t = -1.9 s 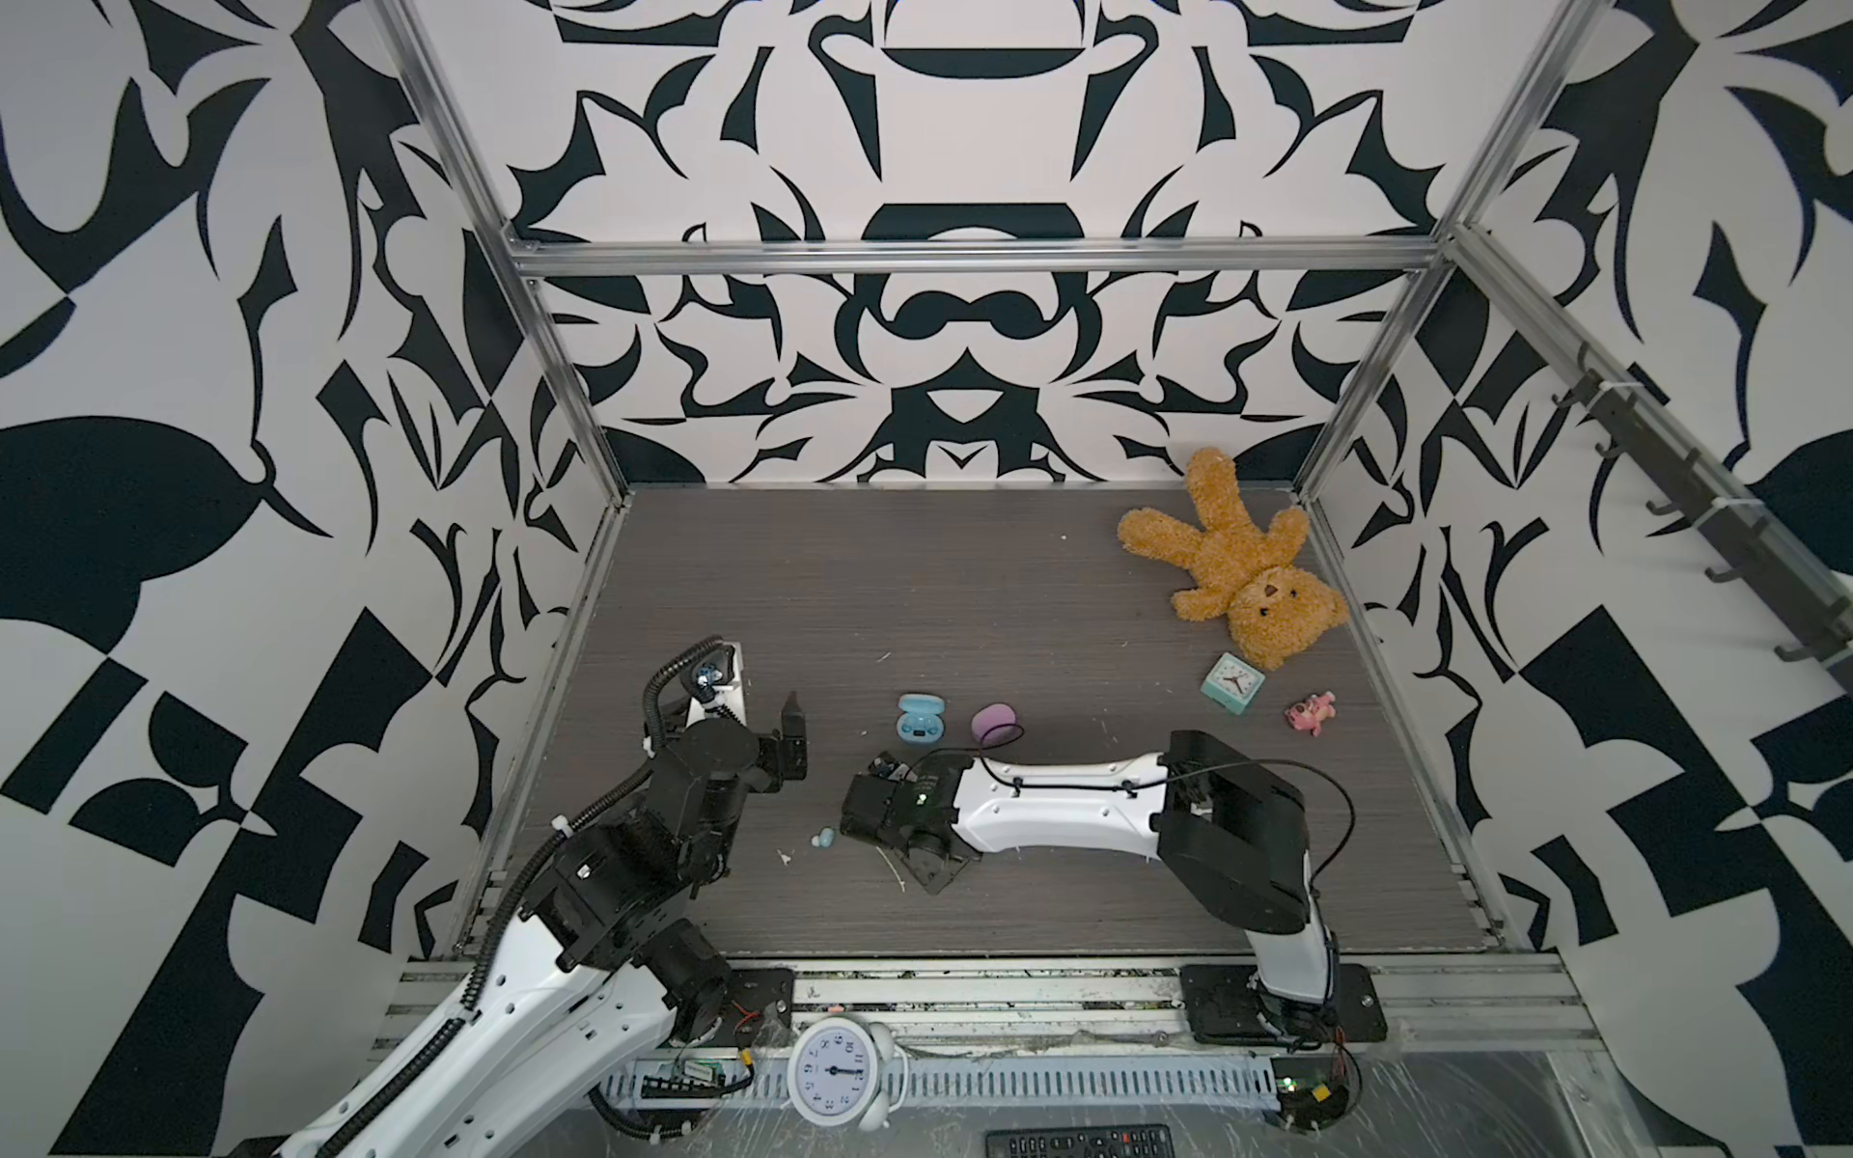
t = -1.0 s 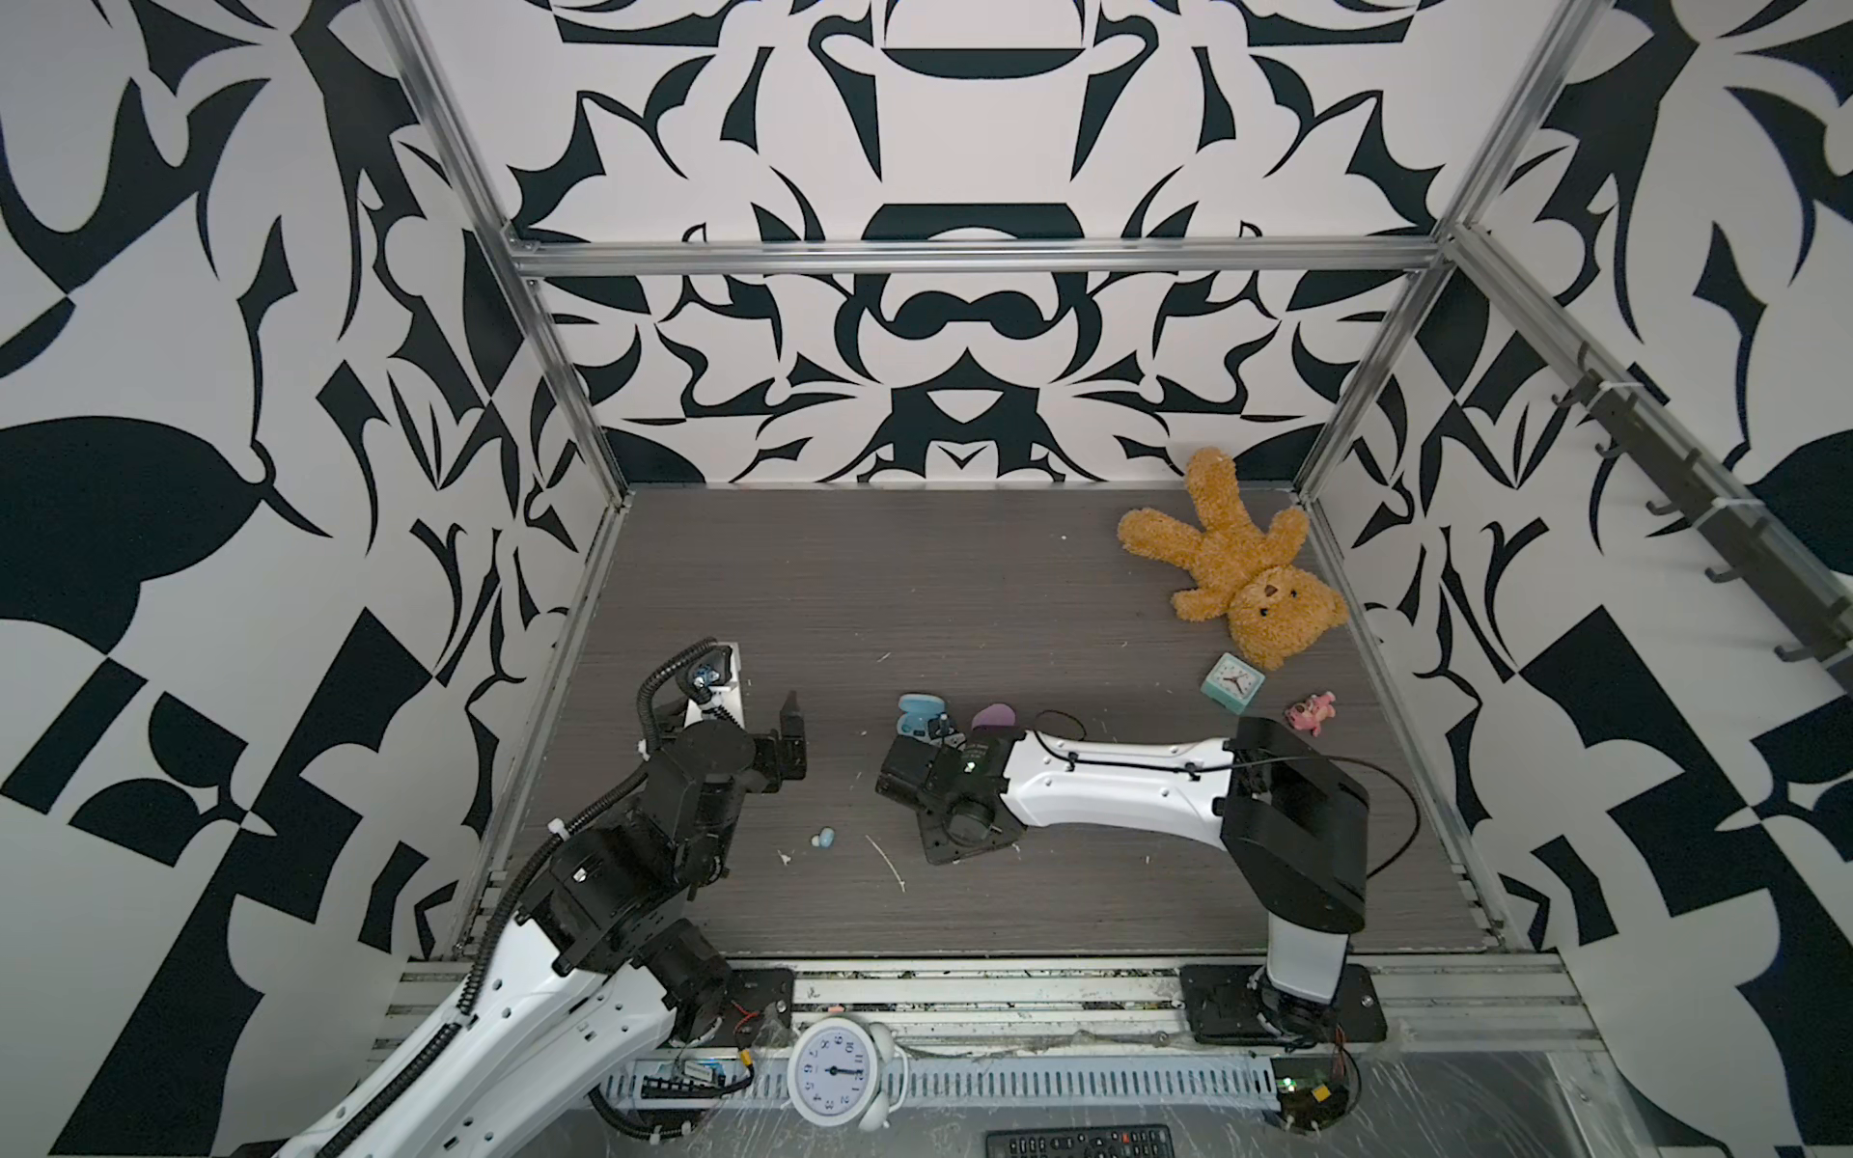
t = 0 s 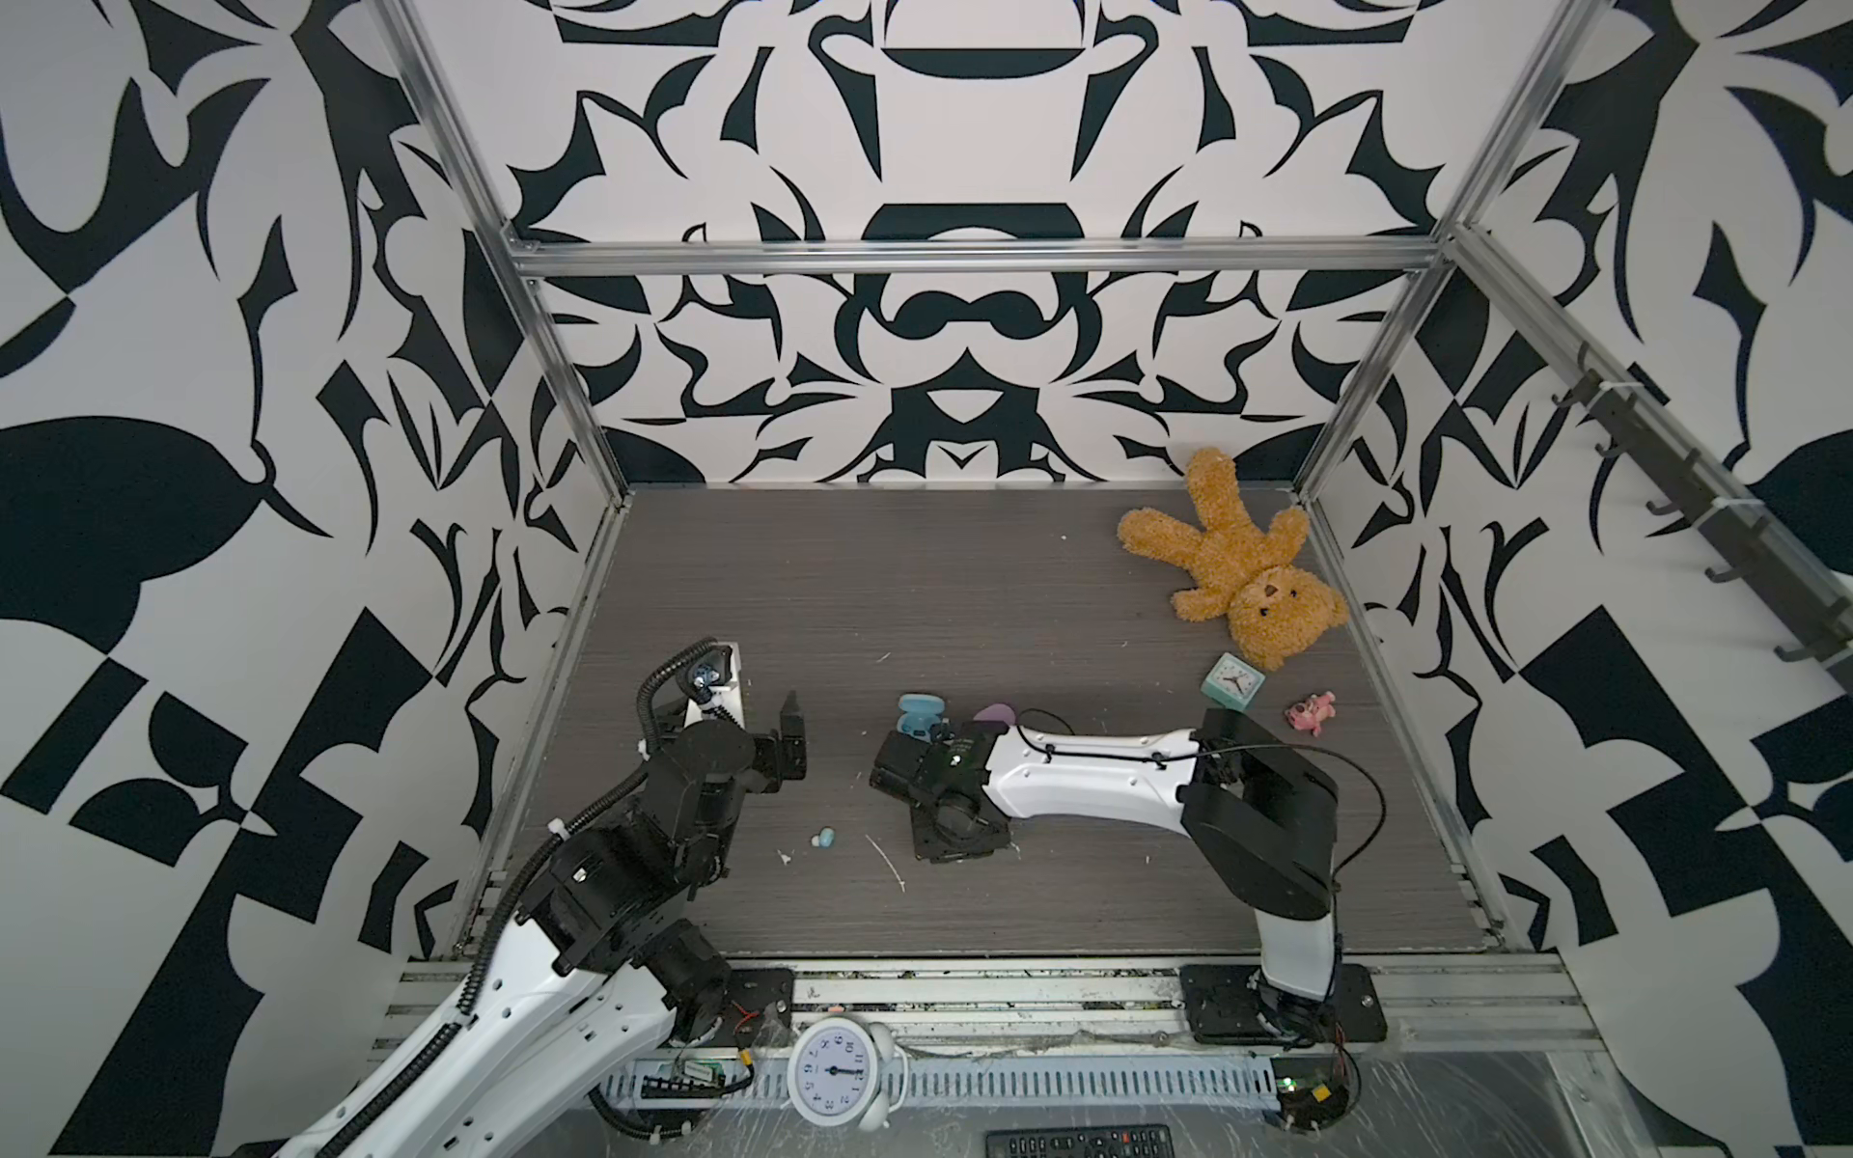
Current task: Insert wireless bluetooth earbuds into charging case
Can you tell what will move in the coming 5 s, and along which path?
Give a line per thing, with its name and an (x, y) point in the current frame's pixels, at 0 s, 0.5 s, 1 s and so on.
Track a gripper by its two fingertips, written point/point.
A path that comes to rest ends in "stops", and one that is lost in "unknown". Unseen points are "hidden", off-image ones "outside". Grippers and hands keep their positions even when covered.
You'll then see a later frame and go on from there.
robot's right gripper: (939, 847)/(959, 845) (945, 850)/(959, 847) (945, 854)/(955, 851) (920, 824)/(929, 820) (918, 795)/(927, 790) (929, 813)/(939, 805) (929, 816)/(960, 791) (910, 821)/(937, 797) (925, 818)/(945, 802) stops

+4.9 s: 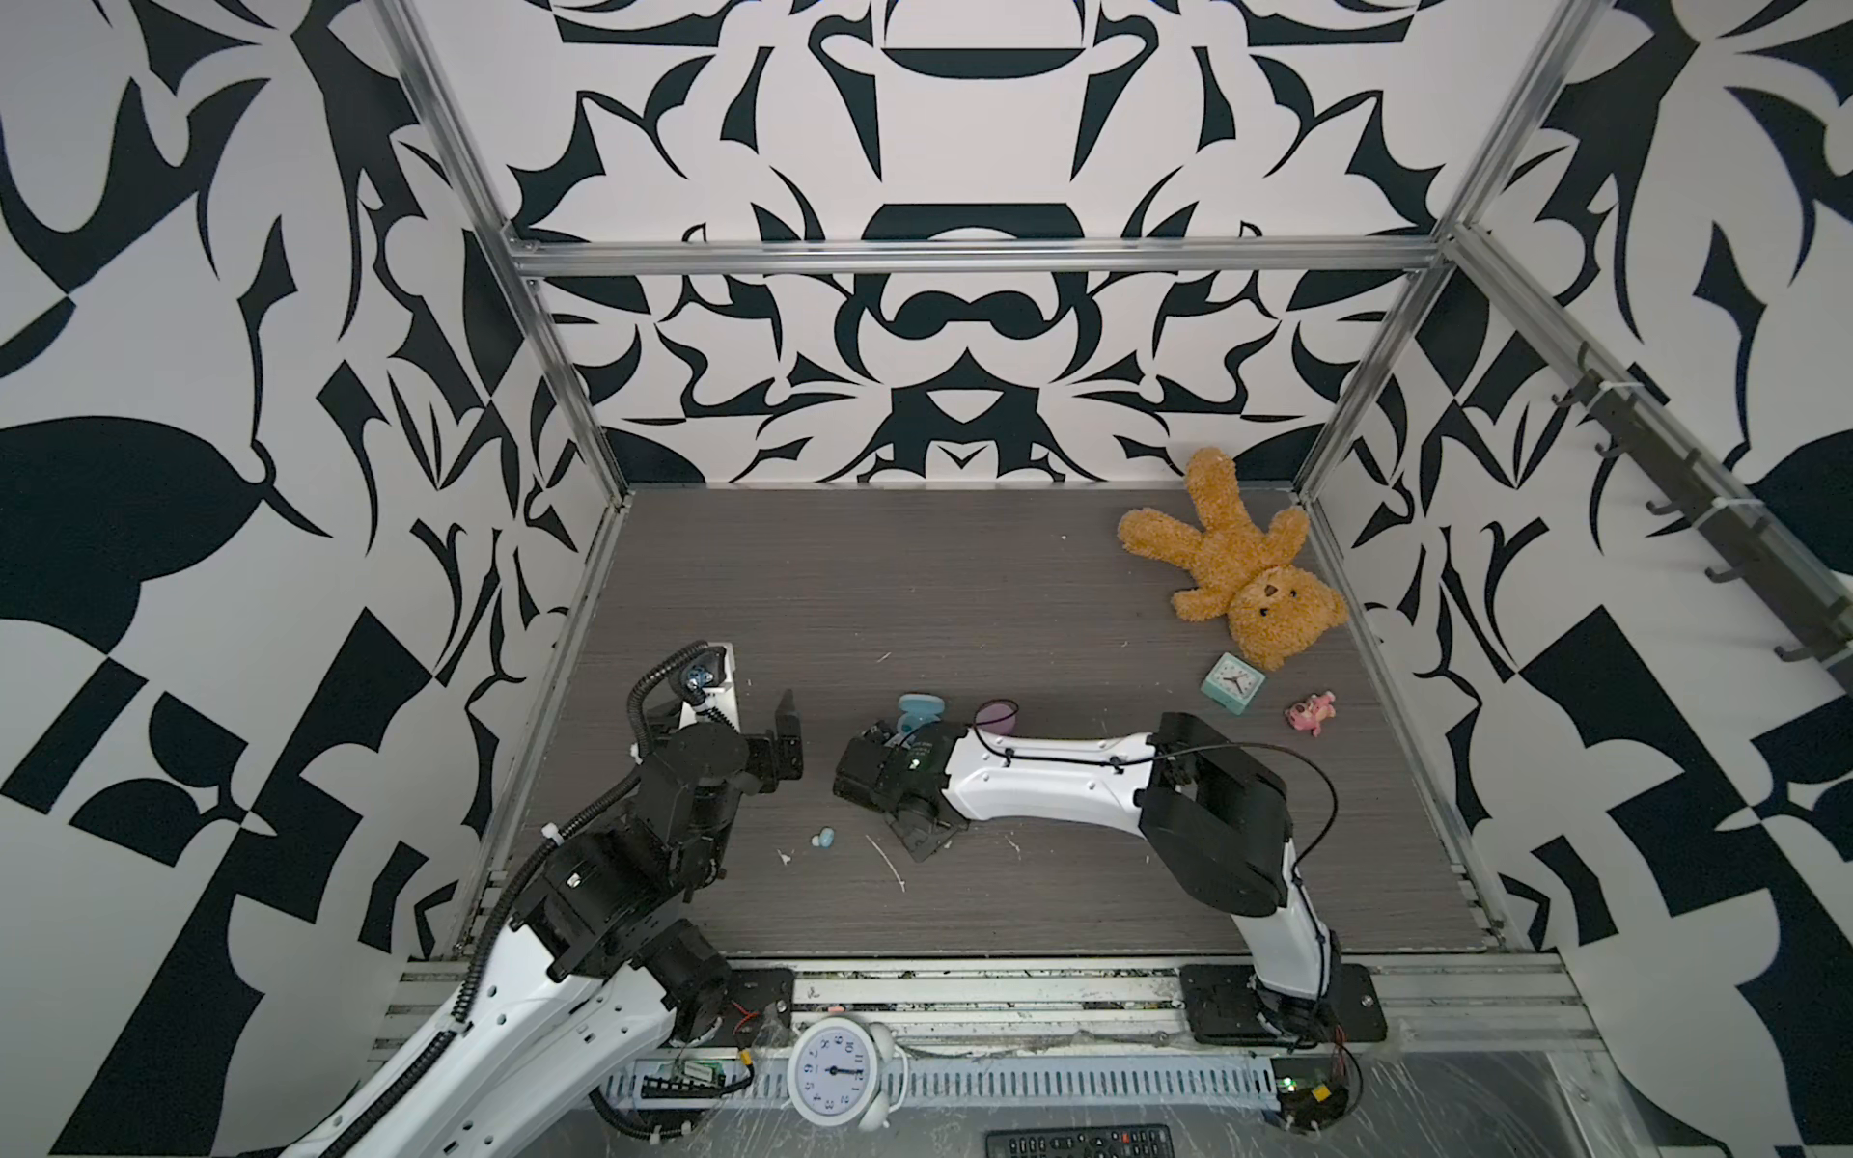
robot's right gripper: (929, 822)/(944, 809) (929, 817)/(942, 806) (932, 816)/(944, 806) (935, 812)/(945, 802) (935, 804)/(943, 796) (919, 742)/(928, 736) (911, 725)/(919, 720) (915, 724)/(923, 718) stops

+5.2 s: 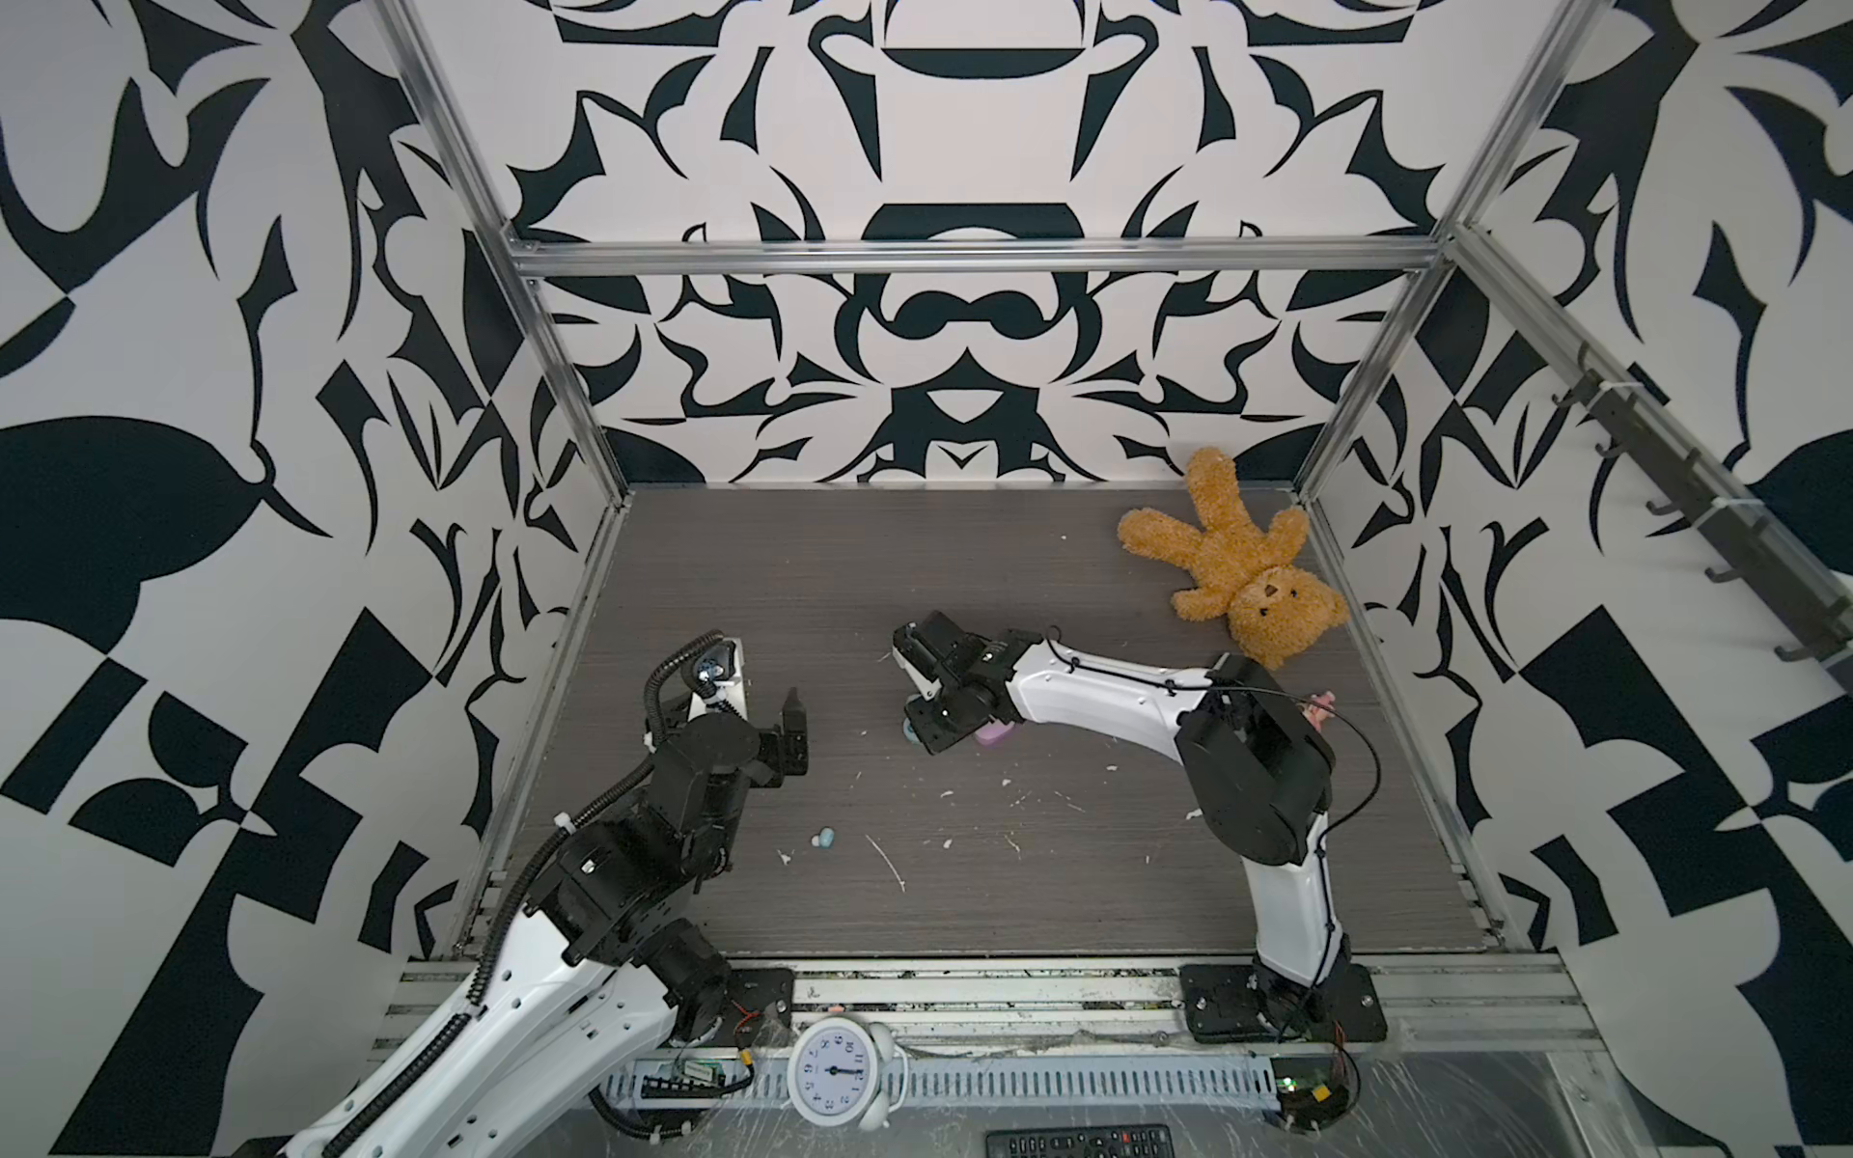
robot's right gripper: (917, 730)/(936, 719) (907, 725)/(947, 707) (850, 809)/(888, 796) (829, 814)/(864, 810) (819, 832)/(847, 827) (808, 832)/(831, 829) stops

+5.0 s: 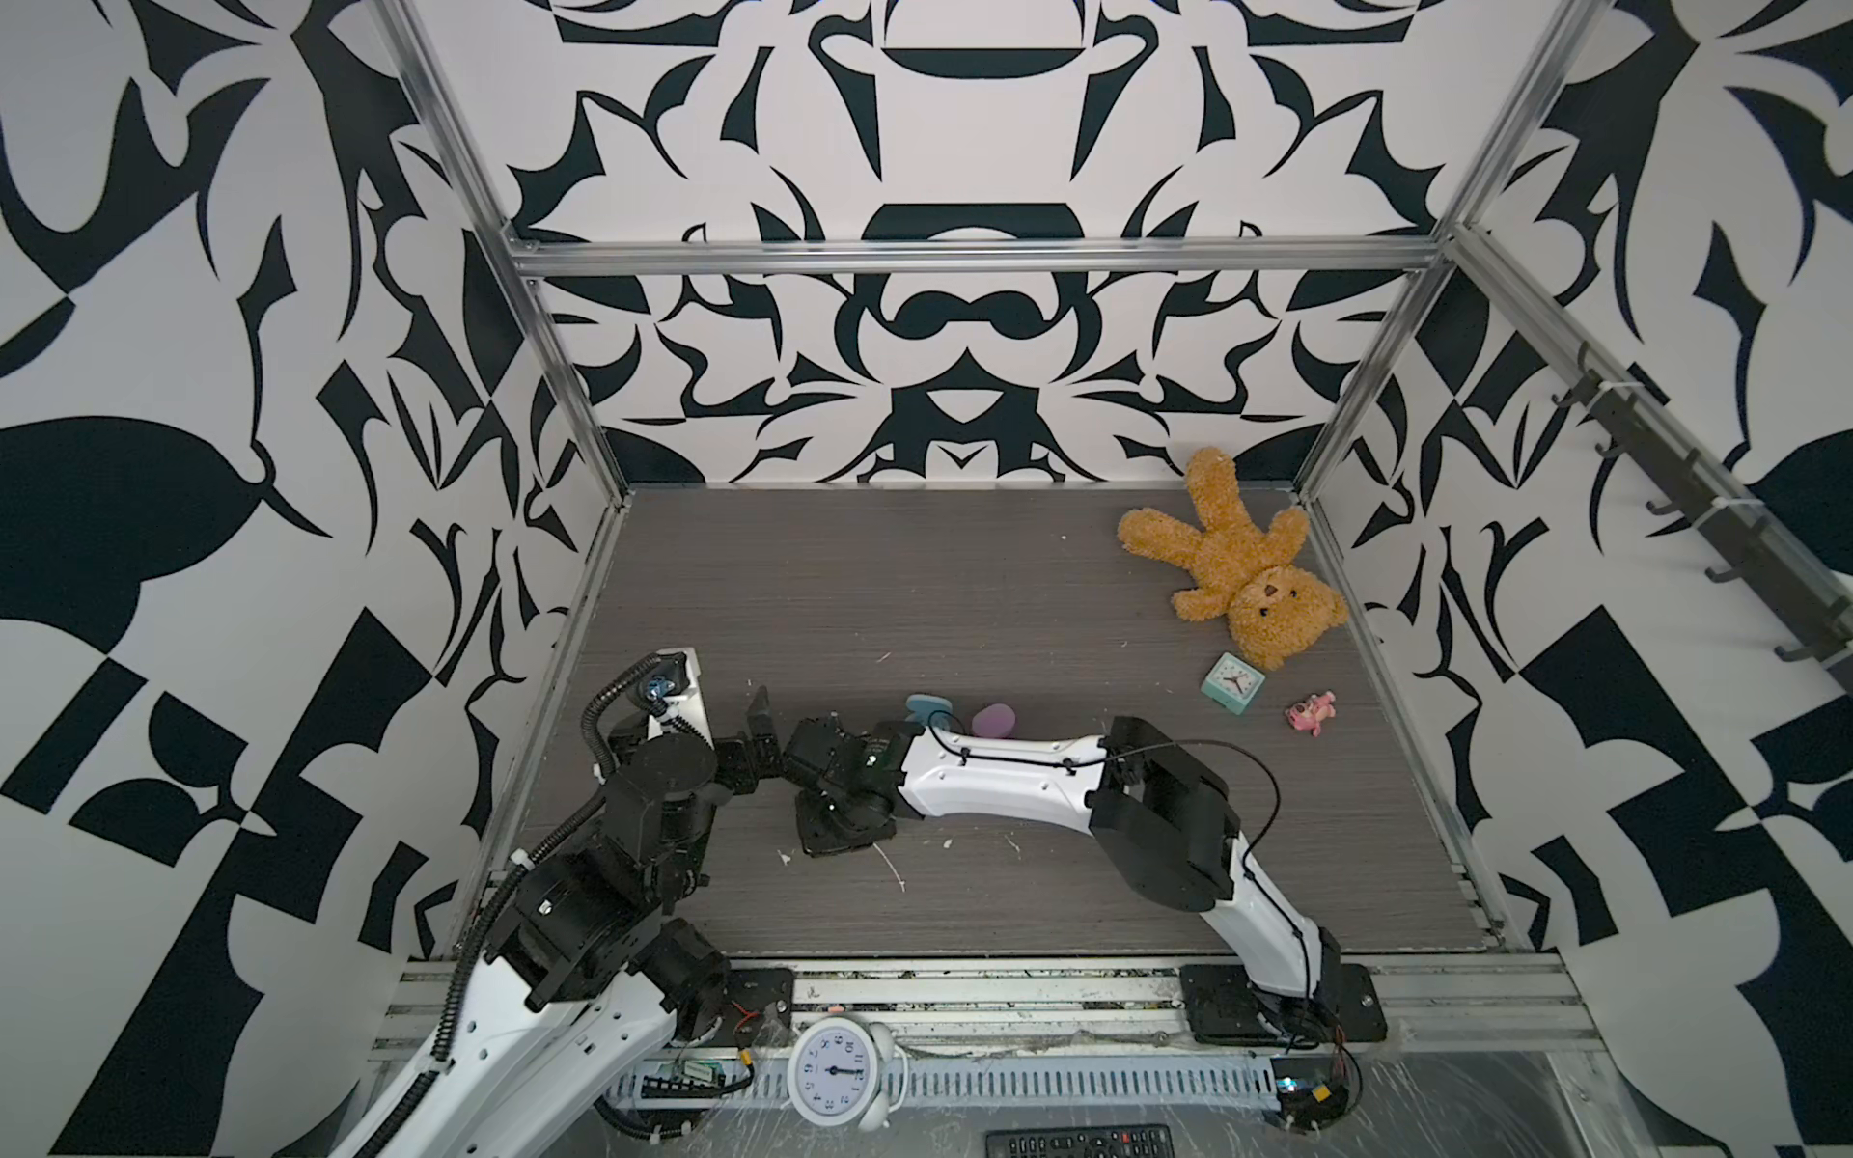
robot's right gripper: (813, 839)/(825, 837) (847, 814)/(857, 814) (904, 818)/(914, 816) (922, 847)/(933, 845) (918, 851)/(940, 846) (921, 850)/(937, 847) (920, 847)/(930, 845) (920, 803)/(930, 801) (909, 734)/(919, 734) (908, 723)/(917, 723) (906, 717)/(915, 717)

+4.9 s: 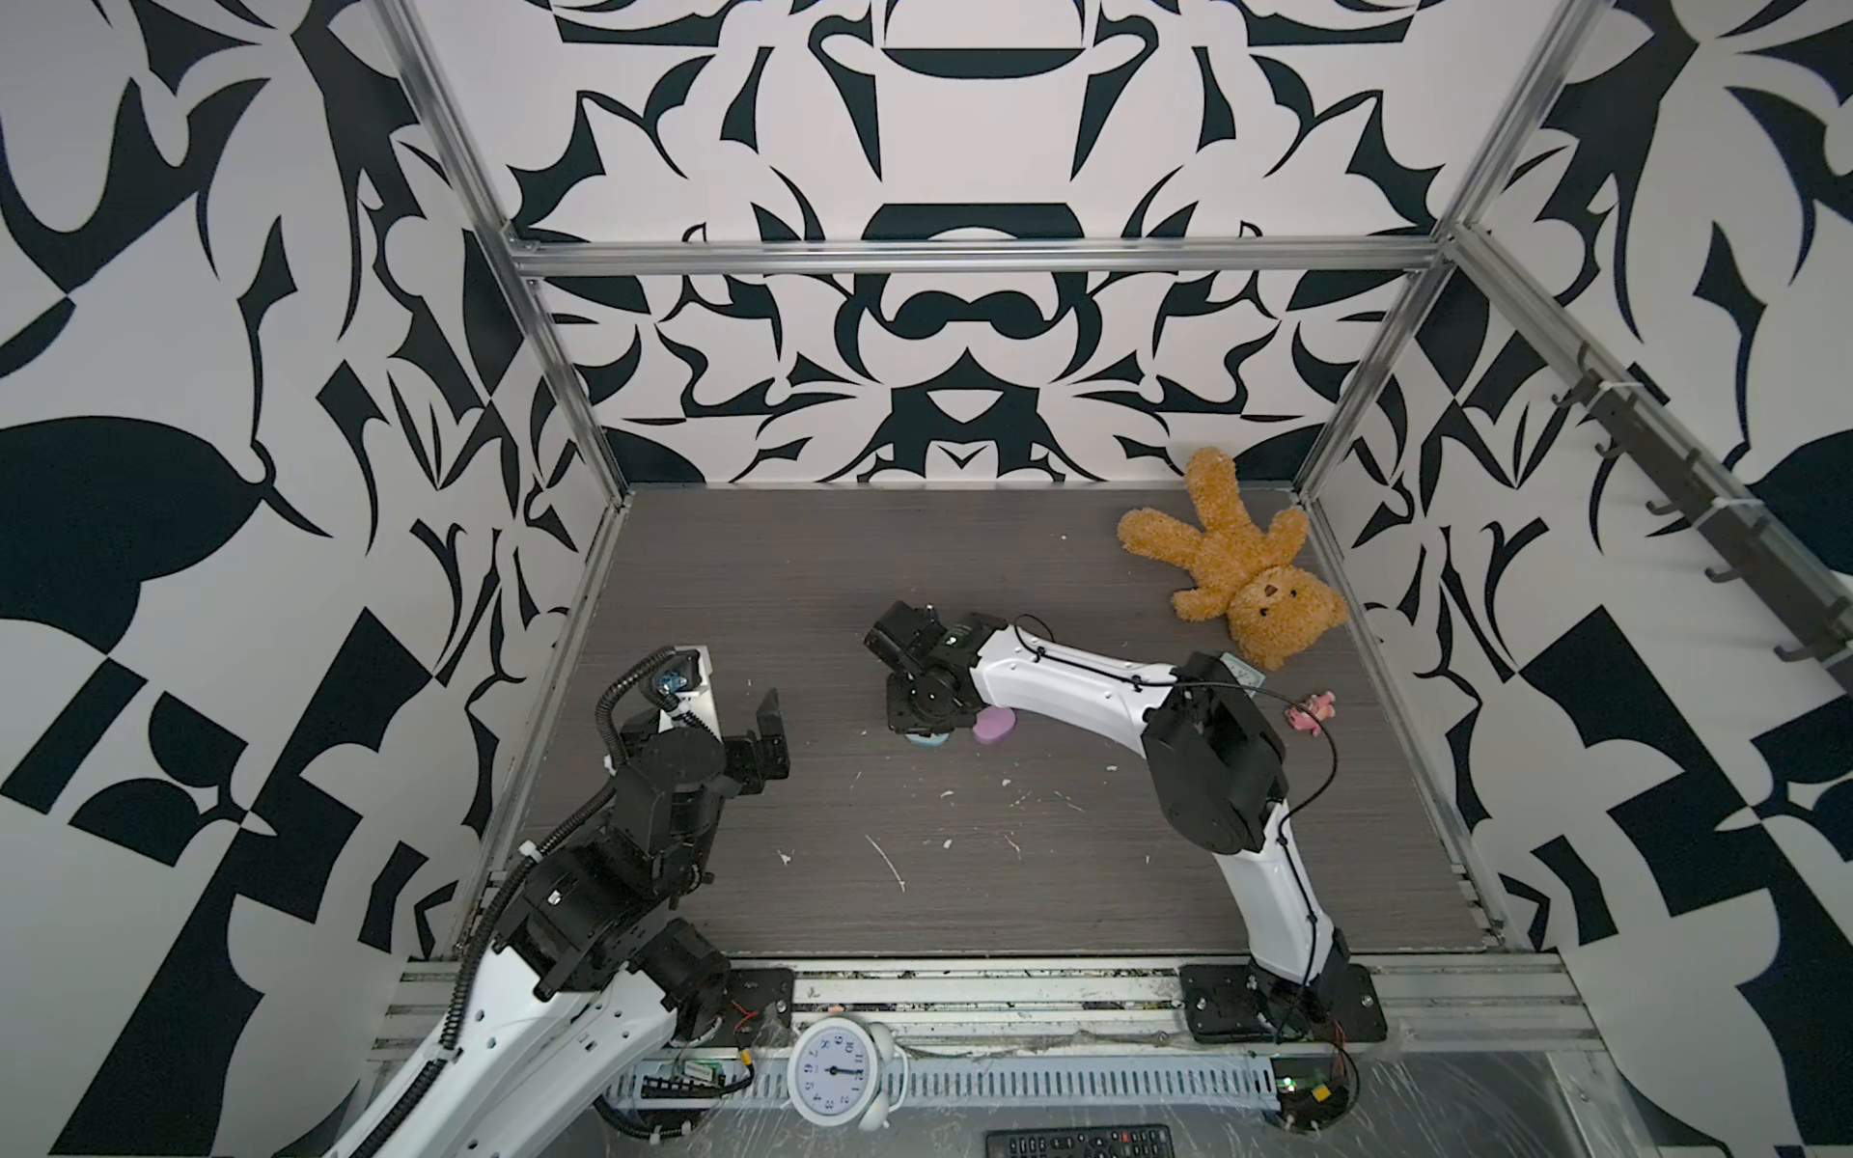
robot's left gripper: (681, 699)/(774, 694) (681, 699)/(773, 694) (681, 699)/(773, 694) (681, 699)/(773, 694) (681, 699)/(773, 694) (681, 699)/(773, 694) (681, 699)/(773, 694) (705, 699)/(795, 702) (797, 720)/(873, 746) (827, 738)/(897, 767) (828, 739)/(897, 768)
robot's right gripper: (906, 718)/(915, 718) (905, 715)/(914, 715) (906, 716)/(915, 715) (908, 721)/(917, 721) (906, 723)/(920, 723) (903, 724)/(922, 723) (889, 710)/(925, 709) (868, 677)/(937, 665) (885, 674)/(945, 665) (877, 695)/(933, 687) (883, 710)/(939, 702)

